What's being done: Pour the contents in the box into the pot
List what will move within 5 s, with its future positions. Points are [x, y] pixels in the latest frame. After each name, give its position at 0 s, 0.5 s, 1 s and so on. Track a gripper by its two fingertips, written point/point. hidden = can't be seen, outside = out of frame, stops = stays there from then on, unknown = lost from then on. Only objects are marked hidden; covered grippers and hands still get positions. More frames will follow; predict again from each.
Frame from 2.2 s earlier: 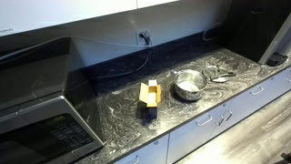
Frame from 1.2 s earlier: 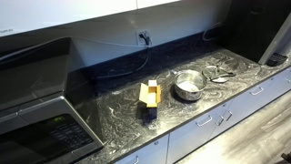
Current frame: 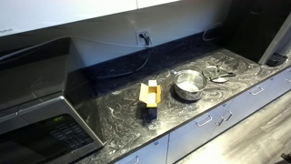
gripper: outside [266, 70]/[272, 98] [245, 82]/[264, 109] [239, 84]/[260, 109] [211, 86]/[235, 103] [197, 102]/[225, 112] [196, 104]/[223, 111] [174, 102]/[197, 100] [164, 105]/[184, 102] [159, 114]/[180, 114] [154, 113]/[173, 115]

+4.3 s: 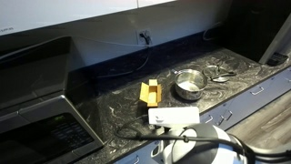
dark blue cardboard box with yellow flaps: [151, 101] [151, 101] [151, 101] [151, 101] [151, 101] [151, 101] [152, 100] [156, 98] [159, 96] hidden hidden
yellow dry pasta: [152, 99] [152, 99] [152, 99] [152, 99] [152, 99] [152, 99] [153, 98] [156, 96] [159, 95] hidden hidden
gripper: [162, 110]/[182, 109] [156, 114]/[176, 115] [153, 113]/[173, 115] [152, 114]/[171, 116] [144, 112]/[162, 112] [145, 111]/[162, 112] [145, 111]/[159, 111] [147, 110]/[155, 110] [152, 109]/[159, 110] [165, 102]/[172, 104] [180, 92]/[188, 95]

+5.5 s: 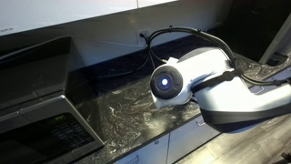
dark blue cardboard box with yellow flaps: hidden [179, 95] [180, 97] [179, 94] [180, 89] [181, 85] [182, 83] [184, 81] [184, 79] [185, 77] [186, 75]
gripper: [181, 93]/[188, 96] [175, 98]/[183, 102] [176, 100]/[183, 104] [176, 99]/[183, 102] [176, 92]/[183, 96] [177, 85]/[184, 89] [178, 81]/[185, 85] [181, 77]/[188, 82] [181, 75]/[188, 80] [182, 73]/[189, 77] [184, 71]/[191, 75]

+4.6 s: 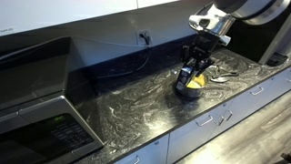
dark blue cardboard box with yellow flaps: [185, 77] [186, 75] [188, 74] [188, 73] [188, 73] [188, 76] [189, 76] [192, 75] [194, 72] [194, 66] [192, 60]
gripper: [183, 72]/[190, 77] [184, 71]/[191, 75] [186, 70]/[193, 74] [186, 68]/[193, 73] [187, 67]/[194, 72] [185, 72]/[193, 76] [186, 74]/[194, 78] [188, 73]/[196, 76] [191, 72]/[198, 76] [191, 69]/[198, 73] [189, 64]/[197, 67]

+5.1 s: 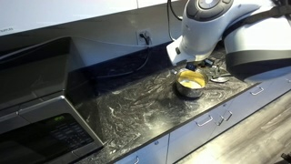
dark blue cardboard box with yellow flaps: [192, 60] hidden [173, 64] [168, 77] [162, 86] [158, 91] [156, 93] stops
gripper: [189, 63]/[196, 66] [181, 59]/[189, 61] [167, 72]/[175, 73] [161, 87]/[169, 88] [158, 96]/[164, 96] [155, 101]/[161, 101] [152, 101]/[160, 101] [147, 103]/[163, 104] [151, 99]/[168, 101] [158, 92]/[178, 93] [162, 84]/[183, 87]

